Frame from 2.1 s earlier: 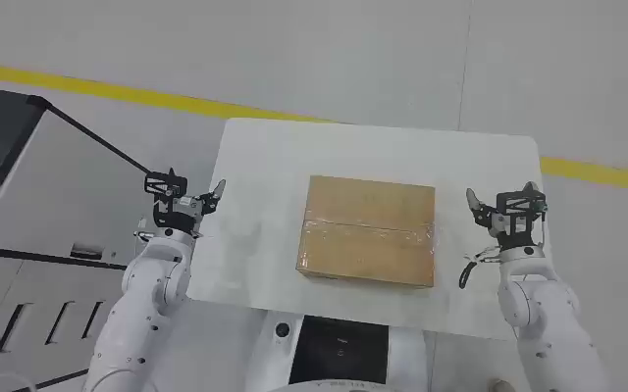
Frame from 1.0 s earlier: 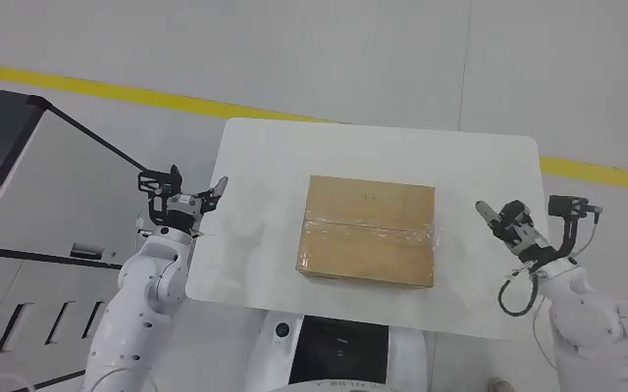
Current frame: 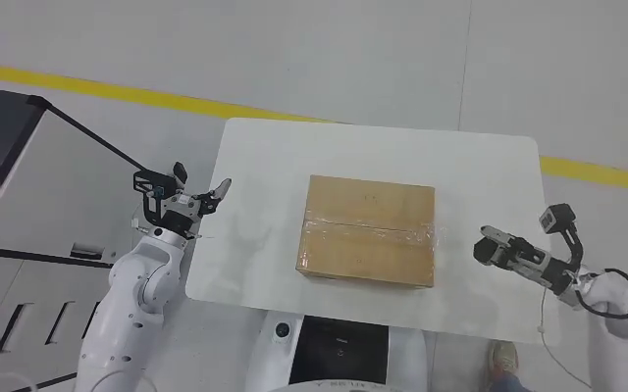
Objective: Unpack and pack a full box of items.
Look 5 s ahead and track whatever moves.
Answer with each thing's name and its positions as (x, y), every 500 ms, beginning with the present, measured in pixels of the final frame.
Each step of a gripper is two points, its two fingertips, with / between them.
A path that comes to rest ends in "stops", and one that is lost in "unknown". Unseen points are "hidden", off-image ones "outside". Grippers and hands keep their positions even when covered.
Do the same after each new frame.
clear packing tape strip: (371, 226) (371, 226) (371, 226) (368, 225) (354, 220) (337, 213) (313, 206) (295, 201) (270, 193) (263, 192) (256, 196)
robot's left gripper: (179, 164)/(234, 182) (179, 164)/(234, 182) (179, 164)/(234, 182) (179, 164)/(234, 182) (179, 164)/(234, 182) (188, 167)/(242, 187) stops
robot's right gripper: (486, 227)/(476, 247) (446, 231)/(448, 241) (434, 228)/(435, 230) (419, 220)/(419, 220) (402, 200)/(402, 200) (352, 193)/(352, 193) (311, 172)/(311, 172) (274, 179)/(274, 179) (239, 152)/(239, 152) (219, 149)/(219, 149) (209, 147)/(227, 156)

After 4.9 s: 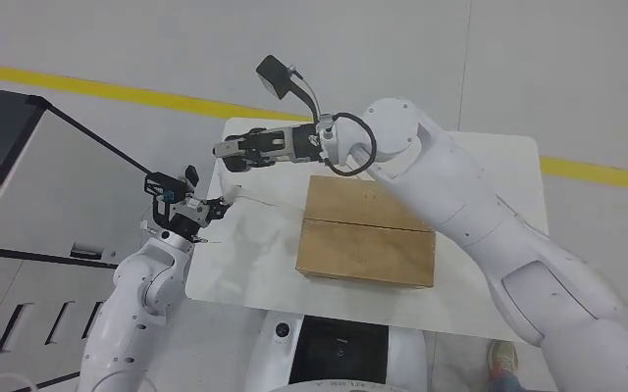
clear packing tape strip: (256, 198) (255, 190) (238, 194) (247, 217) (261, 212) stops
robot's left gripper: (191, 167)/(244, 189) (190, 166)/(244, 188) (168, 163)/(225, 191) (181, 193)/(220, 231) (193, 187)/(232, 220) (200, 178)/(237, 197) (227, 209)/(223, 197) (236, 215)/(232, 201) (241, 219)/(236, 203) stops
robot's right gripper: (211, 150)/(221, 155) (221, 137)/(247, 156) (280, 142)/(295, 162) (321, 155)/(330, 175) (362, 164)/(358, 181) (401, 181)/(386, 194) (496, 180)/(459, 200) (467, 207)/(449, 226) (448, 199)/(436, 218) (448, 206)/(438, 223) (453, 175)/(436, 192)

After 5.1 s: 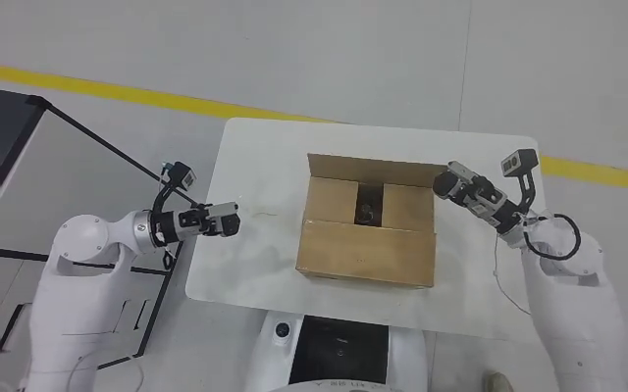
robot's left gripper: (239, 220)/(235, 204) (232, 220)/(227, 203) (236, 226)/(233, 211) (249, 227)/(241, 215) (245, 221)/(238, 208) (244, 219)/(238, 205) (232, 196)/(214, 180) (229, 193)/(211, 175) (256, 201)/(226, 171) (307, 206)/(290, 174) (354, 197)/(345, 166)
robot's right gripper: (453, 162)/(436, 179) (437, 136)/(428, 156) (433, 136)/(424, 157) (437, 192)/(421, 207) (445, 205)/(435, 219) (443, 216)/(423, 226) (410, 300)/(399, 296) (392, 321)/(401, 306) (513, 227)/(467, 229) (567, 199)/(505, 206) (578, 201)/(503, 209)

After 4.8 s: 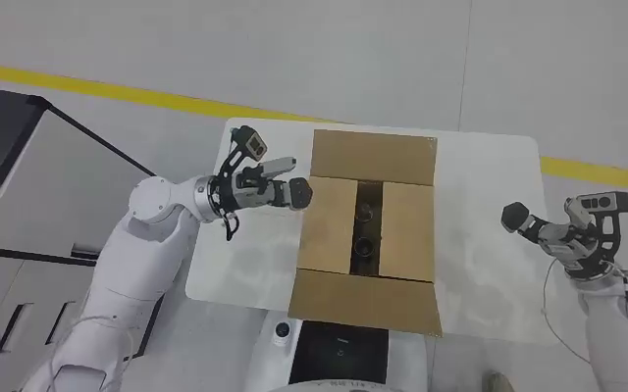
robot's left gripper: (311, 193)/(291, 158) (364, 202)/(356, 168) (376, 225)/(396, 207) (363, 229)/(396, 226) (379, 234)/(415, 231) (422, 237)/(446, 222) (450, 264)/(481, 255) (457, 276)/(492, 269) (447, 255)/(477, 243) (368, 206)/(384, 188) (316, 195)/(317, 169)
robot's right gripper: (578, 201)/(503, 209) (578, 201)/(503, 209) (578, 201)/(503, 209) (578, 201)/(503, 209) (578, 201)/(503, 209) (579, 196)/(504, 206) (585, 192)/(508, 202) (556, 179)/(492, 199) (512, 197)/(474, 223) (464, 206)/(442, 234) (492, 188)/(458, 213)

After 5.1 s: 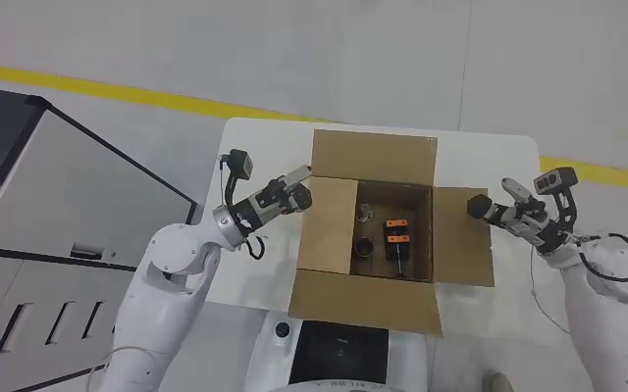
robot's left gripper: (308, 192)/(308, 166) (278, 186)/(271, 161) (286, 188)/(280, 161) (262, 173)/(250, 143) (247, 172)/(233, 142) (267, 222)/(235, 200) (308, 249)/(297, 232) (315, 247)/(324, 232) (286, 229)/(295, 209) (282, 226)/(302, 210) (286, 220)/(306, 208)
robot's right gripper: (509, 179)/(467, 203) (434, 157)/(405, 177) (408, 173)/(391, 194) (347, 221)/(359, 236) (329, 211)/(340, 224) (313, 188)/(318, 207) (309, 170)/(311, 196) (307, 174)/(309, 200) (333, 171)/(332, 196) (420, 180)/(409, 205) (466, 197)/(456, 223)

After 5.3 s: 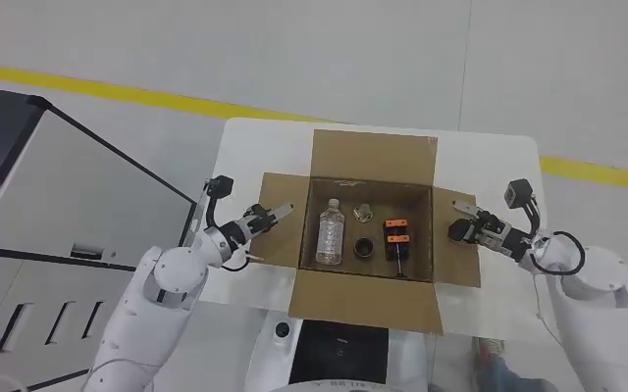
robot's left gripper: (263, 212)/(293, 205) (276, 224)/(304, 214) (274, 216)/(298, 205) (271, 191)/(274, 172) (222, 167)/(213, 143) stops
robot's right gripper: (455, 200)/(451, 228) (429, 206)/(430, 234) (451, 187)/(448, 212) (390, 172)/(402, 188) (332, 194)/(365, 208) (332, 194)/(365, 208) (303, 208)/(348, 221) (295, 212)/(351, 219) (289, 224)/(339, 226) (303, 230)/(342, 233) (306, 236)/(339, 239)

